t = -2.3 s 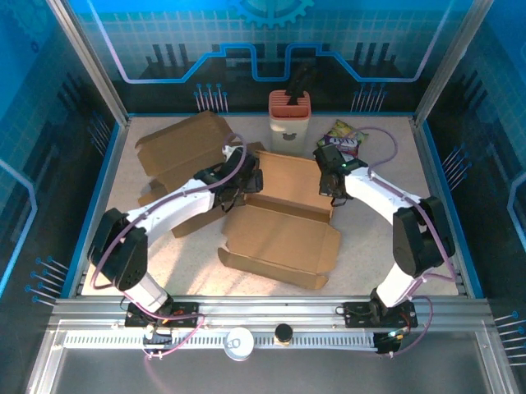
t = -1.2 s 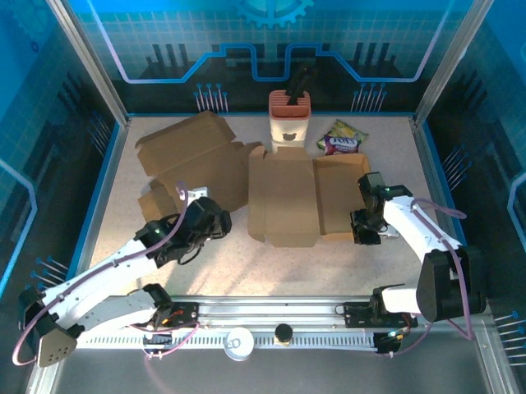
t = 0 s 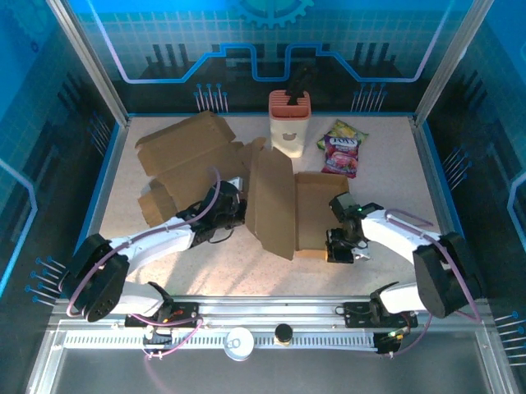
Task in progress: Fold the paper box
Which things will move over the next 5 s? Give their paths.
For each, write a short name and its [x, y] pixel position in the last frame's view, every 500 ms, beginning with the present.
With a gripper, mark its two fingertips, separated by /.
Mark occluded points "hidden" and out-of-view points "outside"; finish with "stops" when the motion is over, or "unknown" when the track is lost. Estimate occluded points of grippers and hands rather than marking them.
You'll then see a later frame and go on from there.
brown cardboard box with hinged lid: [294, 207] [303, 208] [312, 210] [316, 213] [321, 216] [323, 218] [320, 219] stops
robot's left gripper: [252, 210]/[262, 208] [260, 210]/[270, 208] [268, 207]/[278, 205] [271, 204]/[281, 203] [272, 202]/[283, 201] [256, 198]/[273, 197] [233, 225]/[247, 223] [248, 258]/[265, 257] [265, 234]/[278, 233] [273, 227]/[284, 226] [275, 228]/[284, 227]
robot's right gripper: [328, 258]/[328, 258] [317, 239]/[320, 256] [318, 183]/[330, 205] [277, 166]/[297, 170] [282, 176]/[290, 177] [304, 175]/[304, 175] [334, 180]/[334, 180] [352, 183]/[352, 183] [350, 185]/[350, 185] [348, 190]/[348, 190] [345, 195]/[345, 195]

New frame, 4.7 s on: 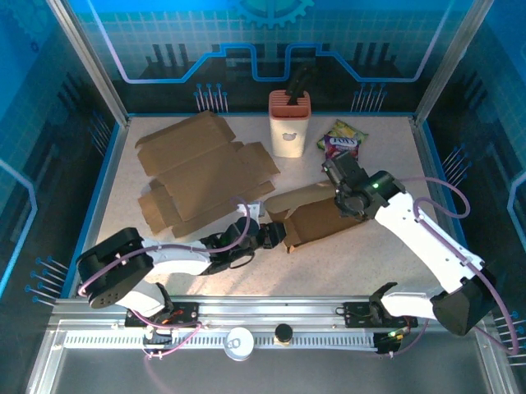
brown cardboard box with hinged lid: [318, 215] [319, 217] [310, 219] [291, 219] [285, 219] [285, 219] [287, 222] stops
robot's left gripper: [274, 227]/[284, 226] [274, 232]/[280, 231] [266, 230]/[266, 230] [240, 226]/[240, 226] [239, 226]/[239, 226] [238, 226]/[238, 226] [240, 228]/[240, 228] [240, 227]/[242, 227] [234, 220]/[241, 220] [233, 224]/[238, 223] [238, 224]/[241, 223]
robot's right gripper: [346, 193]/[346, 193] [341, 197]/[341, 197] [342, 165]/[354, 186] [338, 202]/[351, 207] [328, 217]/[337, 220] [325, 216]/[340, 219] [329, 230]/[344, 234] [330, 230]/[334, 232] [335, 230]/[335, 230] stops

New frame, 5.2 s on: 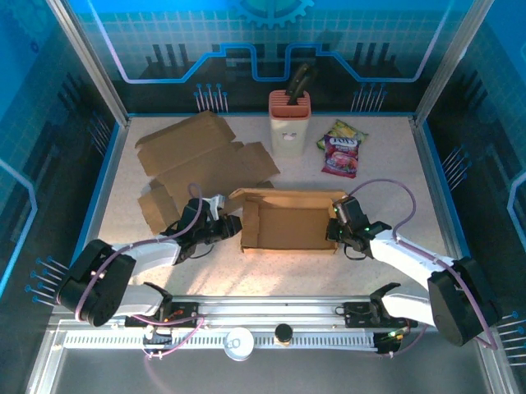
brown cardboard box with hinged lid: [289, 221] [290, 219] [290, 218] [290, 217] [289, 217] [290, 218] [288, 220] [289, 218] [289, 217] [289, 216] [288, 188]

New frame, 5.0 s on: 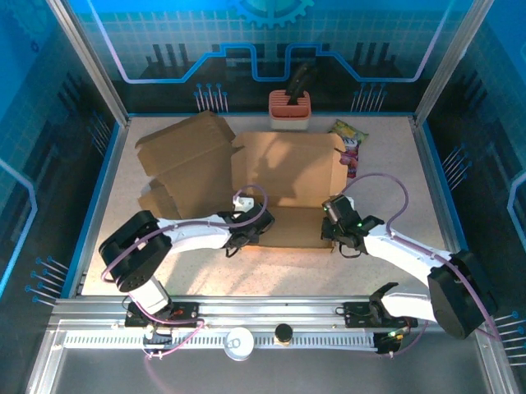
brown cardboard box with hinged lid: [288, 188] [287, 190] [285, 192] [283, 195] [282, 195] [281, 196] [280, 197] [280, 197] stops
robot's left gripper: [243, 228]/[243, 228] [241, 229]/[244, 229] [236, 221]/[252, 222] [235, 226]/[243, 227] [237, 226]/[238, 226] [228, 221]/[248, 224] [212, 199]/[233, 196] [212, 171]/[228, 164] [219, 168]/[231, 163] [221, 169]/[233, 164] [212, 169]/[227, 164]
robot's right gripper: [332, 227]/[332, 228] [331, 227]/[332, 228] [329, 228]/[329, 228] [329, 228]/[329, 228] [327, 228]/[328, 228] [320, 225]/[329, 225] [327, 201]/[343, 205] [328, 155]/[342, 161] [320, 149]/[330, 153] [319, 150]/[322, 151] [319, 147]/[319, 147]

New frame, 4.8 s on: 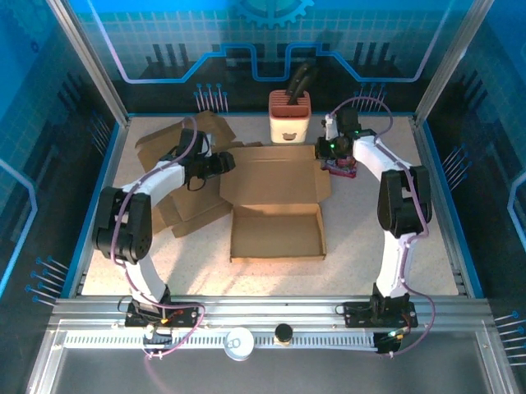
brown cardboard box with hinged lid: [276, 201] [278, 198] [281, 194] [281, 192] [280, 193] [275, 193] [279, 195] [280, 192] [284, 193] [283, 197] [282, 202]
robot's left gripper: [219, 169]/[232, 164] [205, 165]/[221, 162] [216, 172]/[234, 174] [216, 164]/[232, 166] [222, 165]/[228, 166] [226, 162]/[226, 162] [225, 170]/[226, 170] [227, 169]/[227, 169] [231, 169]/[231, 169] [235, 171]/[235, 171] [236, 179]/[237, 179]
robot's right gripper: [317, 153]/[317, 153] [325, 139]/[325, 139] [326, 142]/[326, 142] [324, 141]/[324, 141] [324, 143]/[324, 143] [322, 144]/[322, 144] [318, 151]/[332, 150] [349, 146]/[360, 154] [335, 157]/[341, 164] [328, 173]/[333, 182] [324, 173]/[328, 184]

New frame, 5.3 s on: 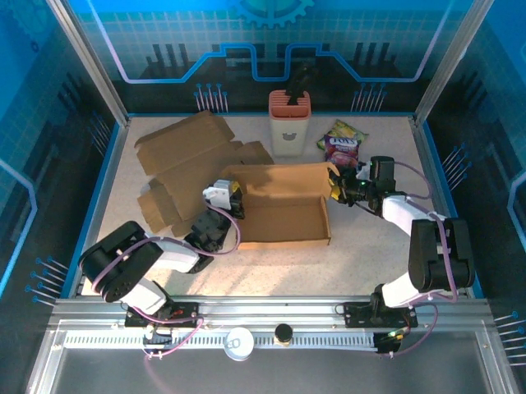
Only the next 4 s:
brown cardboard box with hinged lid: [282, 205] [285, 213] [291, 216] [300, 216] [304, 219] [306, 219] [306, 216] [308, 219] [311, 224]
robot's left gripper: [237, 183]/[237, 183] [240, 192]/[240, 192] [247, 200]/[247, 200] [253, 203]/[253, 203] [256, 203]/[256, 203] [258, 202]/[259, 202] [260, 198]/[260, 198] [261, 199]/[261, 199] [264, 206]/[265, 206]
robot's right gripper: [324, 177]/[327, 187] [325, 181]/[328, 190] [333, 185]/[337, 193] [344, 180]/[351, 191] [353, 191]/[356, 196] [347, 194]/[349, 196] [345, 192]/[346, 193] [345, 197]/[346, 198] [356, 208]/[361, 213]

